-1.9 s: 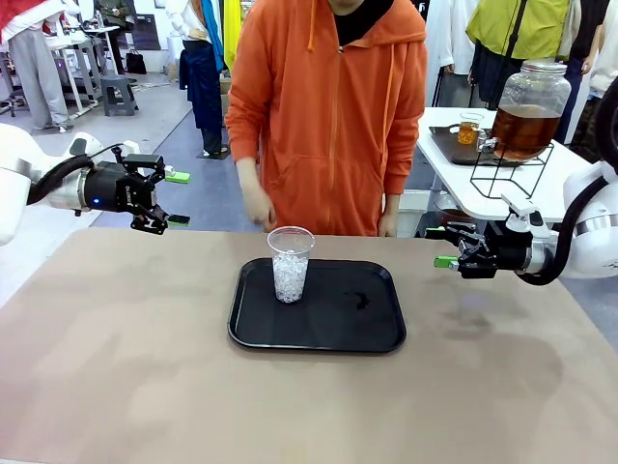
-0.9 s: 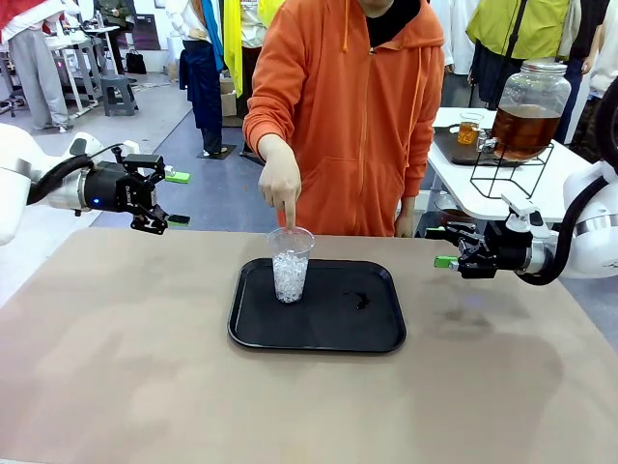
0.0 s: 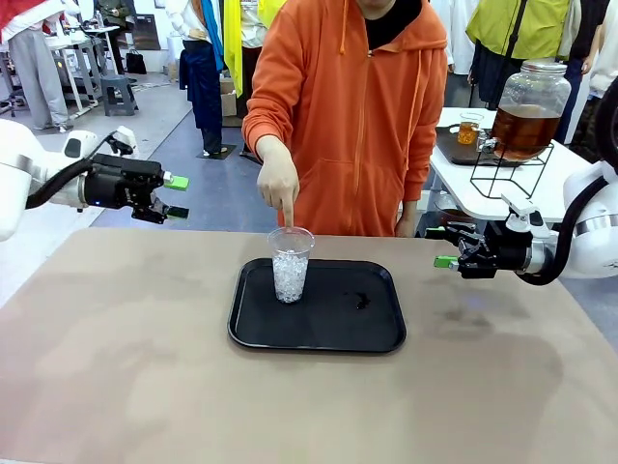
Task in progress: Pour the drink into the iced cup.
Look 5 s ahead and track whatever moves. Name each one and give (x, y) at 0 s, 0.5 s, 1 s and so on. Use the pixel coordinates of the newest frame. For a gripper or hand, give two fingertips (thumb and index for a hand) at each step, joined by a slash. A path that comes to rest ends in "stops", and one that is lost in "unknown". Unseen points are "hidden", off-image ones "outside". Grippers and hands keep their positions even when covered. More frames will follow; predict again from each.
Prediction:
hand on the left: (294, 203)/(290, 230) (294, 201)/(290, 229) (295, 199)/(290, 227) (292, 199)/(287, 224) (295, 198)/(291, 225) (295, 200)/(291, 227) (297, 203)/(292, 230) (299, 208)/(294, 234) (294, 199)/(289, 222) (294, 199)/(288, 212) (283, 221)/(276, 230)
robot's left gripper: (187, 187)/(189, 214) (188, 203)/(192, 215) (190, 208)/(197, 211) (206, 236)/(216, 215) (219, 245)/(223, 221) (219, 243)/(223, 220) (233, 254)/(239, 231) (244, 267)/(252, 244) (257, 271)/(263, 249) (269, 271)/(273, 249) (277, 276)/(282, 253)

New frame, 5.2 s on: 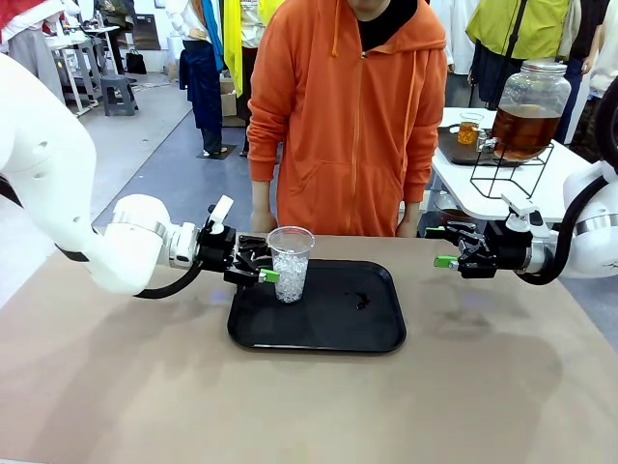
clear plastic cup with ice: (291, 264) (291, 264) (291, 264) (291, 264) (292, 263) (296, 248) (301, 230) (306, 209) (312, 187) stops
hand on the left: (275, 232)/(267, 243) (279, 234)/(272, 245) (279, 235)/(271, 246) (279, 235)/(271, 246) (279, 235)/(271, 246) (279, 235)/(271, 246) (280, 235)/(273, 245) (283, 234)/(276, 245) (286, 233)/(278, 245) (298, 211)/(291, 222) (342, 148)/(343, 144)
robot's left gripper: (280, 278)/(285, 255) (285, 280)/(290, 257) (293, 281)/(297, 258) (296, 280)/(300, 260) (297, 277)/(300, 258) (300, 258)/(302, 239) (309, 229)/(310, 209) (320, 184)/(318, 167) stops

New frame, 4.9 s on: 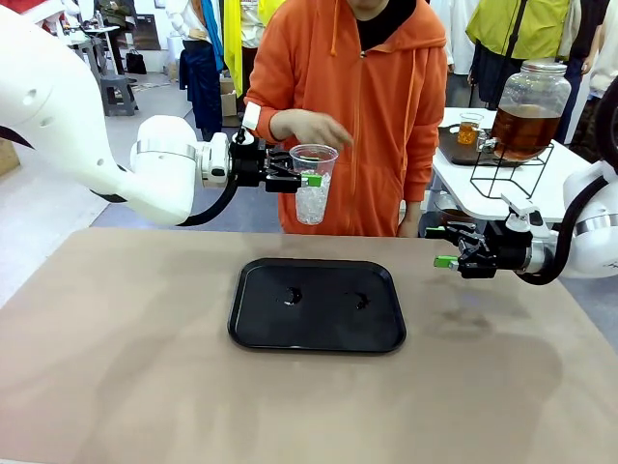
clear plastic cup with ice: (313, 183) (313, 183) (313, 183) (313, 183) (312, 182) (314, 180) (312, 180) (307, 180) (303, 182) (295, 188) (330, 185)
hand on the left: (340, 149)/(352, 146) (350, 147)/(304, 136) (339, 160)/(304, 148) (339, 160)/(306, 151) (338, 159)/(306, 151) (339, 156)/(308, 148) (337, 155)/(306, 147) (331, 157)/(300, 148) (328, 159)/(296, 151) (319, 164)/(288, 158) (352, 164)/(332, 158)
hand on the right: (399, 238)/(404, 246) (399, 238)/(404, 246) (399, 237)/(404, 246) (399, 237)/(404, 246) (398, 237)/(403, 246) (398, 237)/(403, 246) (400, 237)/(405, 246) (399, 237)/(404, 246) (397, 236)/(402, 245) (390, 235)/(396, 244) (398, 214)/(408, 223)
robot's left gripper: (320, 181)/(318, 165) (320, 181)/(318, 165) (320, 181)/(318, 165) (320, 181)/(318, 165) (320, 180)/(318, 164) (314, 184)/(311, 165) (279, 208)/(281, 188) (236, 249)/(240, 223) (223, 250)/(227, 225) stops

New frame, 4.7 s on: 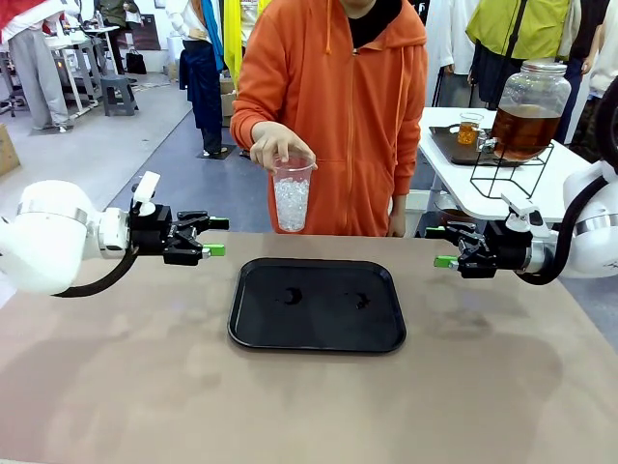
clear plastic cup with ice: (292, 190) (356, 181) (421, 171) (445, 168) (458, 167) (468, 165) stops
hand on the left: (316, 166)/(285, 160) (375, 162)/(363, 156) (435, 157)/(442, 151) (463, 148)/(474, 140) (481, 139)/(491, 130) (487, 136)/(494, 129) (489, 134)/(496, 129) (493, 136)/(500, 131) stops
hand on the right: (387, 235)/(394, 244) (404, 200)/(418, 209) (421, 165)/(442, 174) (441, 159)/(460, 158) (459, 159)/(475, 147) (463, 157)/(482, 146) stops

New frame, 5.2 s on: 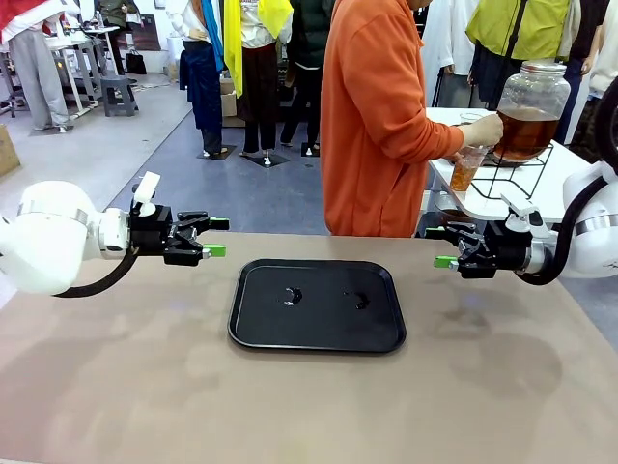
clear plastic cup with ice: (468, 164) (468, 164) (468, 164) (467, 164) (465, 164) (460, 164) (444, 160) (457, 134) (478, 132) (481, 136) (481, 136)
hand on the left: (495, 137)/(502, 132) (495, 137)/(502, 132) (495, 137)/(501, 132) (493, 137)/(500, 131) (490, 138)/(498, 131) (486, 141)/(494, 135) (477, 152)/(483, 156) (460, 170)/(463, 181) (448, 182)/(449, 195) (441, 197)/(439, 209) (424, 204)/(419, 217)
hand on the right: (463, 158)/(481, 148) (463, 159)/(481, 148) (462, 159)/(481, 148) (460, 158)/(480, 148) (458, 156)/(478, 148) (454, 154)/(474, 147) (443, 153)/(459, 145) (460, 132)/(467, 120) (484, 127)/(486, 115) (479, 132)/(482, 121) outside

